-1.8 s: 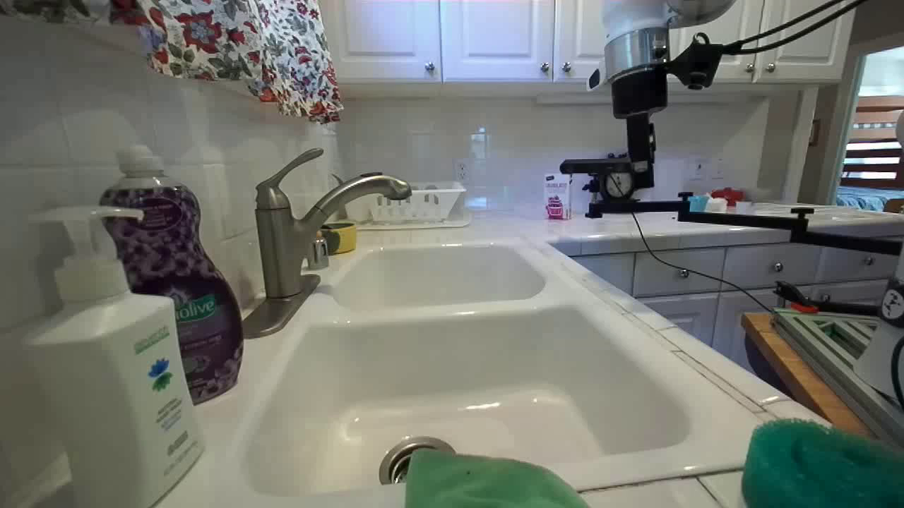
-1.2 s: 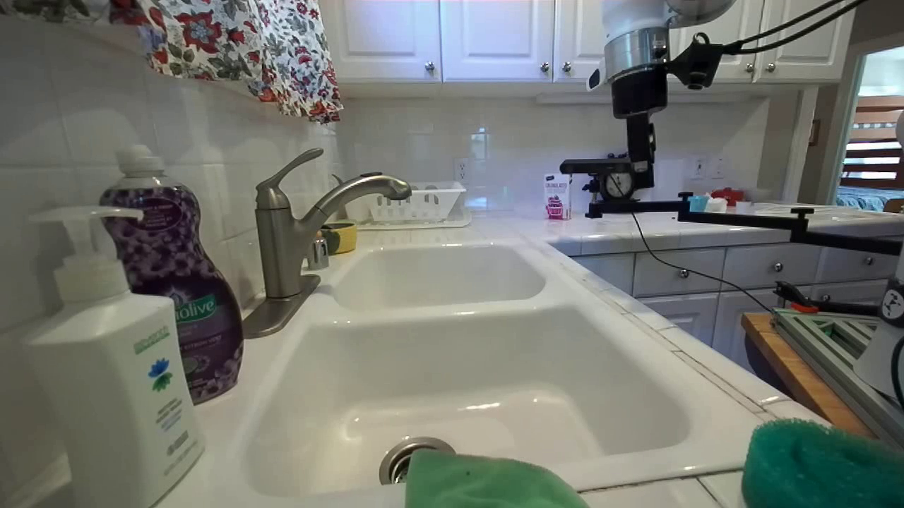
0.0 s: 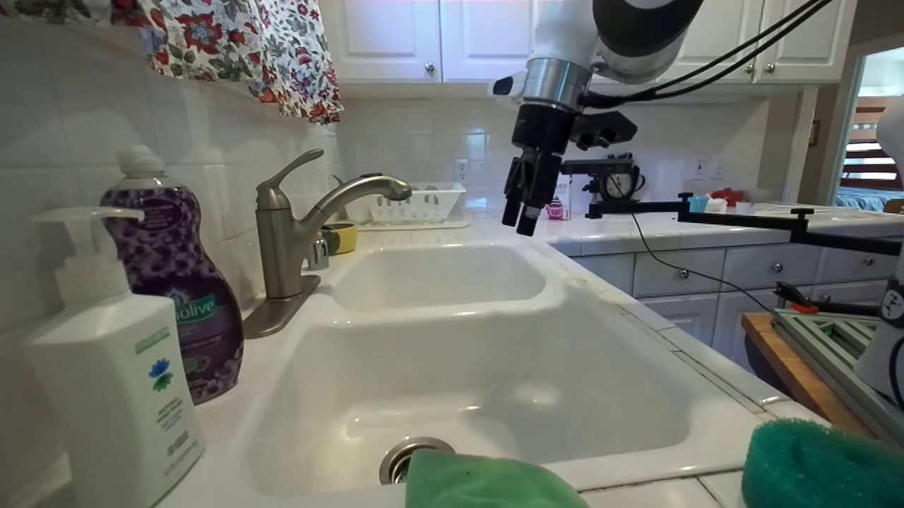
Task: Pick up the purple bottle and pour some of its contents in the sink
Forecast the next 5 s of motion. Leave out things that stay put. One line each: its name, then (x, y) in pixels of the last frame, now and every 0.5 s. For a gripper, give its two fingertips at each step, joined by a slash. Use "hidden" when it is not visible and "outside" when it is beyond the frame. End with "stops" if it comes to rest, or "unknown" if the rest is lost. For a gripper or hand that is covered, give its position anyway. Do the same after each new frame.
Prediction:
gripper: (508, 224)/(523, 234) (445, 230)/(468, 237) (387, 238)/(416, 247) (386, 236)/(414, 245) (338, 251)/(357, 271) (285, 251)/(301, 277) (258, 257)/(272, 284) (222, 266)/(235, 297) (201, 265)/(210, 295) (190, 263)/(195, 287) (187, 267)/(191, 288)

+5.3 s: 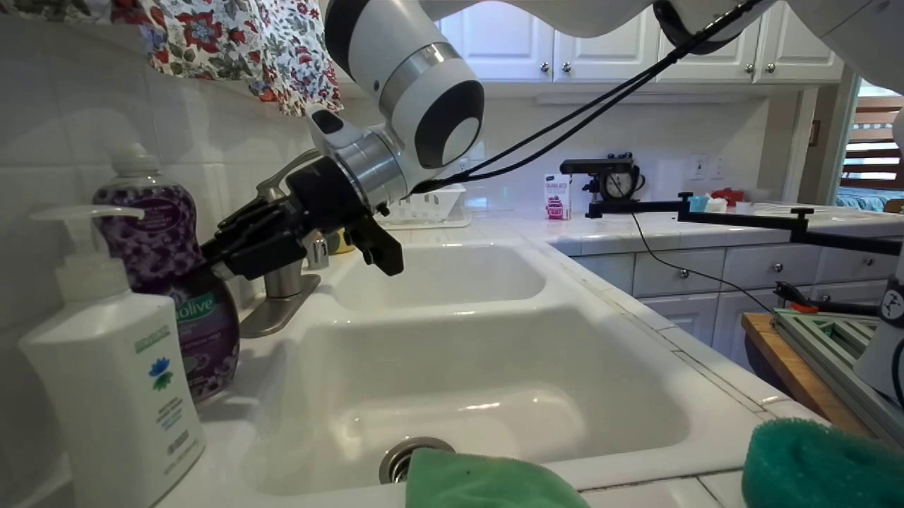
gripper: (186, 268)/(189, 286) (184, 268)/(187, 285) (186, 264)/(189, 280) (176, 237)/(178, 250) (191, 240)/(197, 254) (203, 243)/(223, 265) (217, 244)/(251, 266) (205, 249)/(248, 275) (200, 254)/(224, 270) (198, 257)/(219, 272) (190, 259)/(209, 273)

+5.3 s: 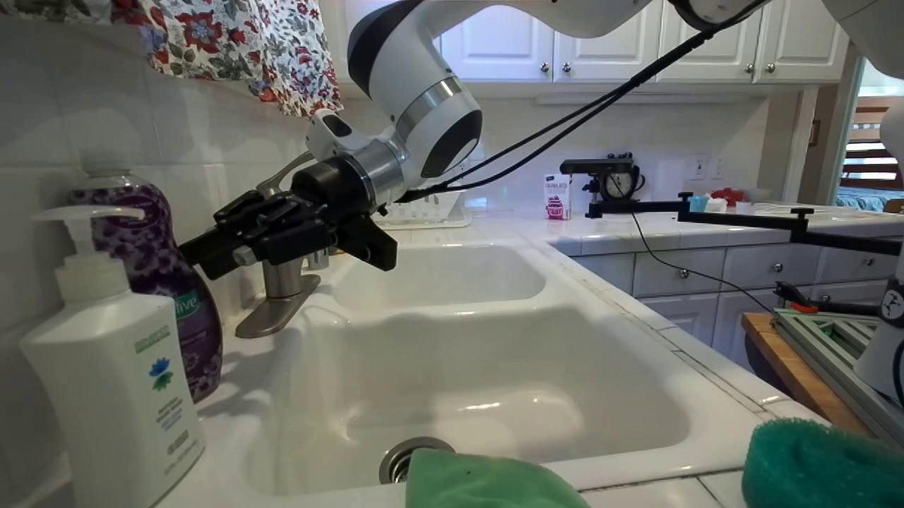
gripper: (186, 257)/(205, 271) (189, 255)/(211, 271) (196, 253)/(219, 271) (196, 265)/(222, 286) (187, 274)/(212, 295) (178, 271)/(203, 294) (169, 268)/(194, 292) (156, 276)/(184, 301) (145, 280)/(174, 304) (138, 283)/(166, 306) (136, 288)/(152, 302)

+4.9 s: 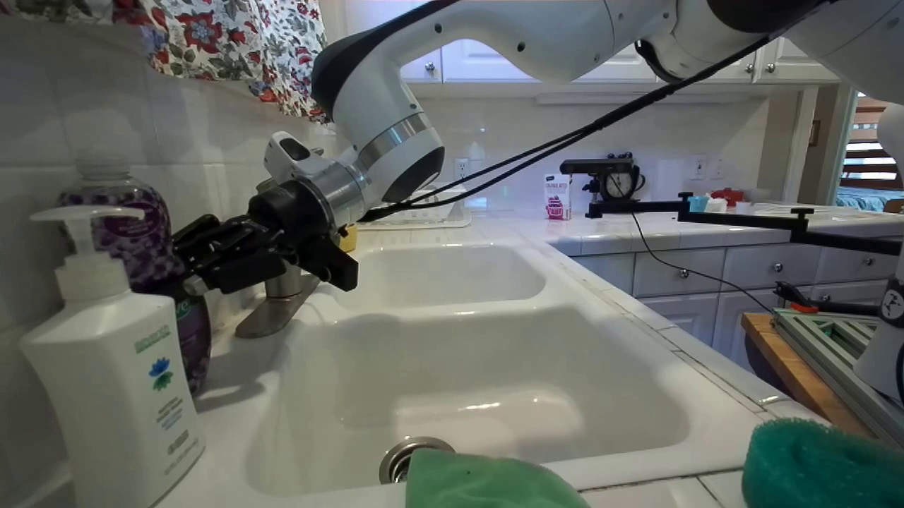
purple dish soap bottle: (140, 286) (141, 286) (142, 285) (147, 285) (167, 284) (204, 280) (259, 273) (322, 264) (376, 238) (409, 222) (439, 208)
gripper: (136, 287)/(154, 302) (136, 289)/(152, 302) (136, 289)/(152, 302) (144, 287)/(159, 300) (167, 285)/(182, 296) (206, 279)/(221, 288) (260, 276)/(275, 285) (324, 263)/(341, 272) (377, 237)/(394, 247) (418, 216)/(436, 227) (439, 202)/(457, 213)

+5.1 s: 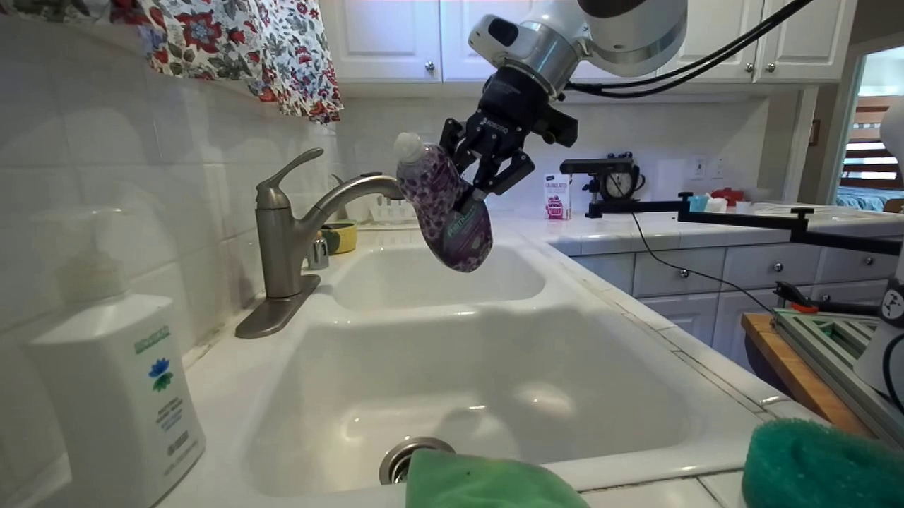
purple dish soap bottle: (444, 206) (459, 191) (470, 180) (476, 177) (477, 173) (471, 177) (466, 180) (460, 186) (451, 198) (435, 211) (414, 222)
gripper: (441, 201)/(459, 212) (454, 182)/(471, 193) (465, 172)/(483, 183) (469, 164)/(487, 175) (468, 165)/(487, 175) (458, 166)/(476, 175) (451, 168)/(469, 177) (449, 173)/(467, 183) (444, 184)/(462, 196) (430, 206)/(446, 219) (418, 212)/(431, 225)

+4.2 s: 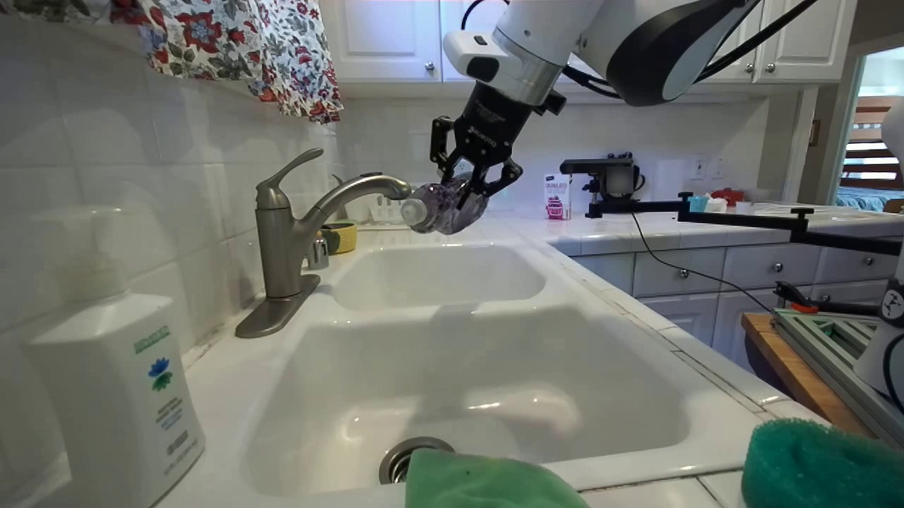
purple dish soap bottle: (448, 205) (427, 215) (405, 226) (362, 225) (305, 215) (288, 196) (296, 198) (287, 202) (265, 192) (242, 189) (239, 195)
gripper: (440, 192)/(458, 204) (423, 210)/(438, 224) (413, 214)/(425, 228) (360, 229)/(372, 246) (302, 218)/(312, 235) (289, 190)/(301, 204) (302, 198)/(319, 209) (288, 208)/(308, 218) (268, 193)/(286, 202) (244, 193)/(263, 201) (242, 197)/(261, 205)

